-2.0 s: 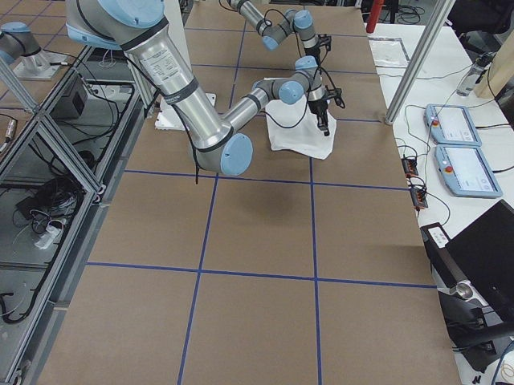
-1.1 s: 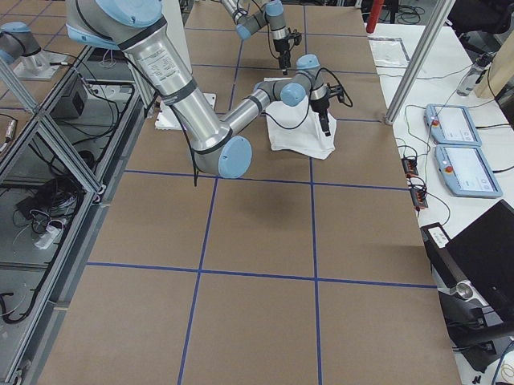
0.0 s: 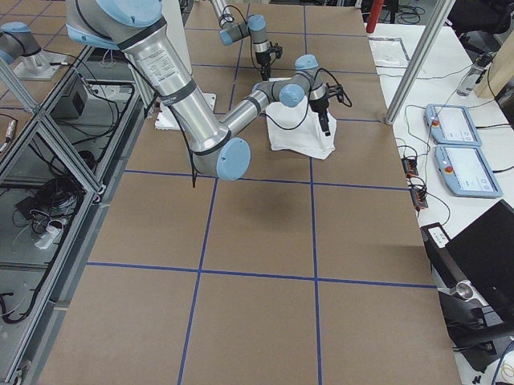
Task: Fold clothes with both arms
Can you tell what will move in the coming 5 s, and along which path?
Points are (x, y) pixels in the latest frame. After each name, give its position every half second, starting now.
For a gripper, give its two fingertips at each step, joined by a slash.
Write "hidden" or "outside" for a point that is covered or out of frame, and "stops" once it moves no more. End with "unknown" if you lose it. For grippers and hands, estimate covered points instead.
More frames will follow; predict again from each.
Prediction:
white shirt: (299, 118) (303, 107) (307, 96) (311, 90) (315, 90) (320, 90) (320, 90) (320, 90) (320, 90) (319, 91) (317, 94)
robot's left gripper: (269, 83)/(268, 86) (269, 80)/(269, 81) (297, 62)/(297, 63) (335, 60)/(335, 60) (350, 57)/(349, 62) (345, 49)/(342, 59) stops
robot's right gripper: (327, 123)/(328, 135) (326, 123)/(328, 135) (325, 122)/(326, 134) (323, 119)/(325, 132) (319, 114)/(320, 127) (321, 99)/(319, 111) (322, 98)/(320, 109) (320, 104)/(319, 113) (319, 108)/(318, 115) (318, 110)/(318, 112) (316, 107)/(316, 108)

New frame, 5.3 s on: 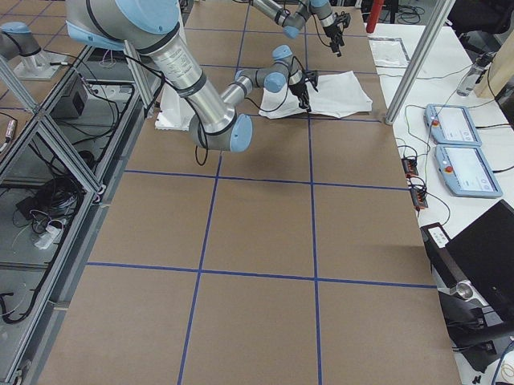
white shirt: (316, 95) (311, 102) (306, 109) (302, 114) stops
robot's left gripper: (342, 47)/(339, 57) (342, 47)/(339, 57) (342, 47)/(339, 57) (342, 47)/(339, 57) (342, 47)/(339, 57) (342, 47)/(339, 57) (342, 47)/(338, 57) (342, 48)/(338, 57) (341, 48)/(338, 57) (338, 48)/(335, 57) (311, 52)/(309, 58)
robot's right gripper: (306, 114)/(306, 115) (289, 126)/(289, 127) (294, 113)/(294, 121) (302, 101)/(302, 111) (300, 111)/(300, 118) (296, 115)/(297, 118) (295, 119)/(295, 119) (294, 131)/(294, 131) (293, 135)/(293, 138) (290, 112)/(292, 122) (274, 99)/(272, 115)

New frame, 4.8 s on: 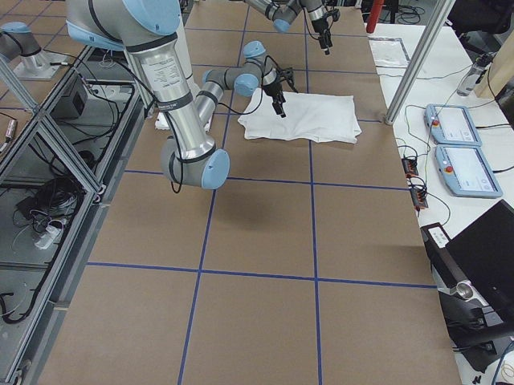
robot's left gripper: (326, 49)/(324, 55) (292, 63)/(291, 68) (271, 81)/(271, 87) (263, 87)/(262, 93) (261, 90)/(260, 96) (259, 93)/(258, 98) (257, 97)/(257, 97) (257, 94)/(257, 95) stops
robot's right gripper: (281, 102)/(281, 116) (269, 100)/(267, 116) (268, 102)/(266, 119) (268, 102)/(265, 119) (267, 103)/(265, 119) (267, 103)/(265, 119) (266, 103)/(264, 119) (259, 106)/(253, 122) (255, 115)/(245, 127) (252, 118)/(242, 127) (250, 120)/(240, 128)

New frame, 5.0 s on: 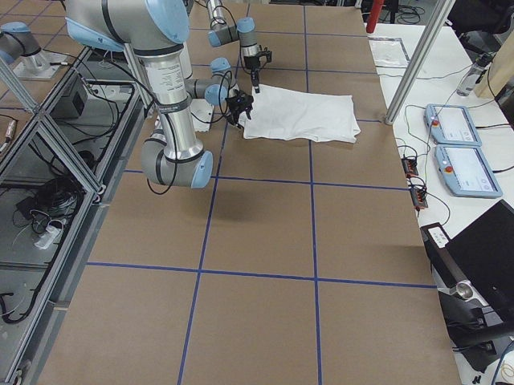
white shirt: (300, 115) (300, 115) (300, 115) (300, 115) (299, 114) (288, 109) (278, 104) (276, 102) (283, 103) (291, 104) (296, 105)
robot's left gripper: (258, 93)/(258, 93) (258, 92)/(258, 93) (258, 92)/(258, 92) (258, 92)/(258, 92) (258, 92)/(258, 92) (257, 90)/(257, 90) (249, 71)/(249, 72) (247, 64)/(247, 64) (273, 63)/(273, 64) (298, 71)/(298, 71) (315, 77)/(315, 78)
robot's right gripper: (250, 120)/(240, 128) (250, 121)/(241, 129) (250, 122)/(241, 129) (250, 121)/(242, 128) (247, 124)/(246, 125) (248, 121)/(248, 121) (242, 102)/(242, 102) (243, 89)/(243, 90) (268, 88)/(268, 88) (295, 90)/(295, 90) (305, 93)/(305, 93)

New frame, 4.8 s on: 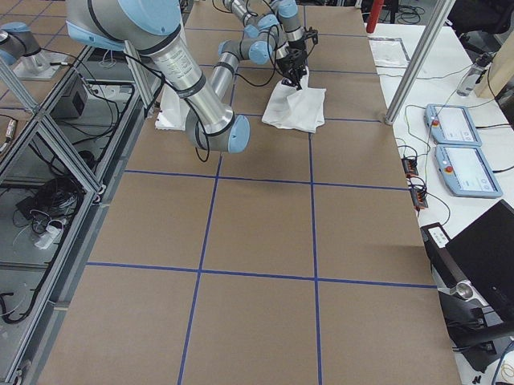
robot's left gripper: (310, 75)/(310, 76) (318, 80)/(318, 81) (326, 66)/(323, 74) (326, 62)/(321, 71) stops
robot's right gripper: (302, 91)/(302, 91) (308, 96)/(308, 97) (314, 92)/(308, 100) (305, 93)/(296, 104) (290, 104)/(280, 113) (283, 106)/(273, 116) (281, 109)/(271, 118) (278, 115)/(275, 117) (271, 125)/(270, 125) (272, 131)/(272, 131) (282, 122)/(278, 128)

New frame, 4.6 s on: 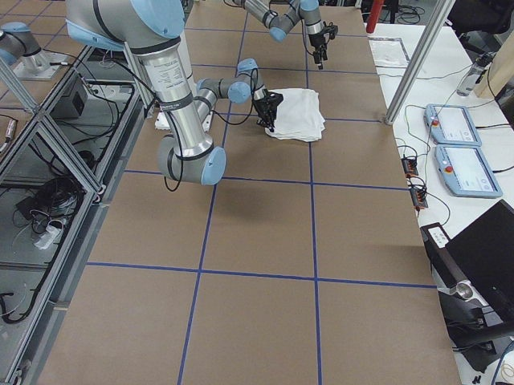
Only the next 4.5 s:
robot's left gripper: (325, 61)/(321, 70) (320, 65)/(317, 73) (304, 82)/(299, 89) (298, 88)/(294, 97) (313, 87)/(312, 97) (333, 78)/(333, 89) (333, 71)/(333, 81) (322, 35)/(317, 45) outside/(304, 8) outside
robot's right gripper: (273, 131)/(273, 132) (287, 117)/(282, 127) (302, 112)/(298, 125) (304, 111)/(300, 125) (304, 111)/(299, 125) (303, 111)/(299, 125) (304, 110)/(300, 124) (311, 128)/(313, 144) (312, 178)/(319, 198) (276, 232)/(280, 258)

